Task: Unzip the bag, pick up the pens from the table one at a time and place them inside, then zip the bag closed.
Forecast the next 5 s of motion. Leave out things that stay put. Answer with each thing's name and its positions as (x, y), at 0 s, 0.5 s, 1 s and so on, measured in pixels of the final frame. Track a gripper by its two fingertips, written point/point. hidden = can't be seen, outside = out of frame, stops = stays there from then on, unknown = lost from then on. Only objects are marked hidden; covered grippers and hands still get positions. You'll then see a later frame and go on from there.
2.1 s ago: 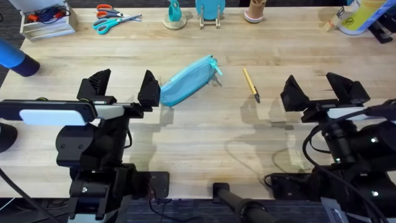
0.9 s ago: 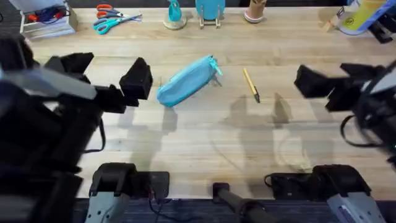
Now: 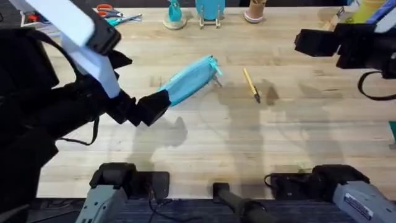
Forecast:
robot's left gripper: (133, 62)/(164, 88) (135, 65)/(165, 92) (144, 73)/(168, 97) (155, 77)/(176, 98) (161, 83)/(179, 101) (165, 80)/(180, 97) (172, 88)/(172, 88) stops
robot's right gripper: (300, 37)/(335, 38) (300, 37)/(335, 38) (301, 36)/(336, 37) (301, 36)/(336, 37) (301, 36)/(336, 37) (301, 36)/(336, 37) (301, 36)/(336, 37) (285, 39)/(314, 39) (248, 57)/(266, 58) (234, 66)/(251, 67) (234, 60)/(251, 62)

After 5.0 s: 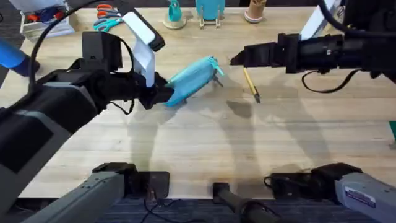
robot's right gripper: (234, 60)/(251, 62) (227, 57)/(246, 62) (212, 64)/(233, 65) (205, 62)/(226, 65) (203, 61)/(221, 65) (209, 62)/(216, 64) (212, 63)/(212, 63) (210, 63)/(210, 63) (209, 55)/(209, 55) (205, 57)/(205, 57) (195, 64)/(195, 64)

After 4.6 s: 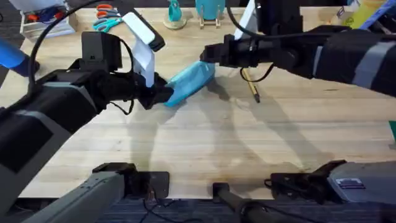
robot's left gripper: (172, 88)/(172, 88) (172, 88)/(172, 88) (172, 88)/(172, 88) (172, 89)/(172, 89) (172, 89)/(172, 89) (172, 88)/(172, 88) (171, 87)/(173, 89) (162, 80)/(180, 100) (154, 75)/(176, 100) (149, 87)/(173, 113) (147, 86)/(171, 113)
robot's right gripper: (203, 58)/(203, 58) (192, 66)/(192, 66) (177, 80)/(177, 80) (171, 86)/(171, 86) (168, 88)/(170, 87) (164, 75)/(186, 69) (166, 70)/(189, 65) (180, 56)/(202, 51) (188, 60)/(209, 54) (189, 62)/(210, 56) (193, 69)/(214, 60)

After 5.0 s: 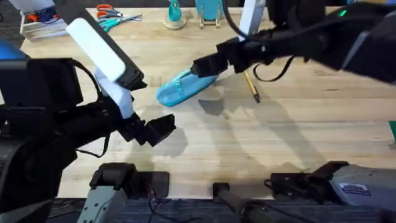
robot's right gripper: (193, 69)/(214, 60) (194, 51)/(212, 32) (190, 45)/(197, 12) (191, 43)/(194, 7) (199, 57)/(192, 20) (199, 50)/(195, 35) (199, 47)/(199, 47) (199, 56)/(199, 56) (193, 68)/(193, 68) (194, 68)/(194, 68) (194, 76)/(194, 76)

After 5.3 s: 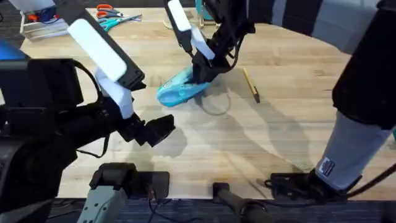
robot's right gripper: (195, 81)/(195, 81) (200, 92)/(190, 69) (200, 92)/(190, 69) (196, 81)/(192, 58) (199, 45)/(207, 24) (224, 39)/(238, 25) (228, 44)/(247, 36) (236, 44)/(258, 36) (254, 18)/(283, 5) (262, 37)/(292, 21) (261, 55)/(290, 41)

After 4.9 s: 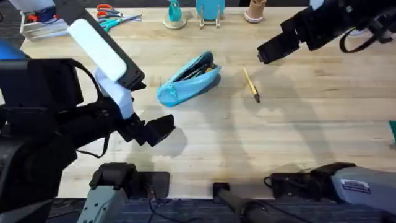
yellow pen with black tip: (251, 85) (251, 85) (251, 85) (251, 85) (251, 85) (251, 85) (251, 85) (251, 85) (250, 82) (246, 67) (242, 53)
robot's right gripper: (262, 55)/(290, 40) (257, 53)/(286, 41) (246, 59)/(272, 50) (240, 73)/(263, 66) (243, 81)/(266, 75) (243, 82)/(266, 77) (238, 85)/(262, 78) (242, 85)/(258, 80) (250, 82)/(250, 82) (251, 81)/(251, 81) (248, 46)/(249, 46)

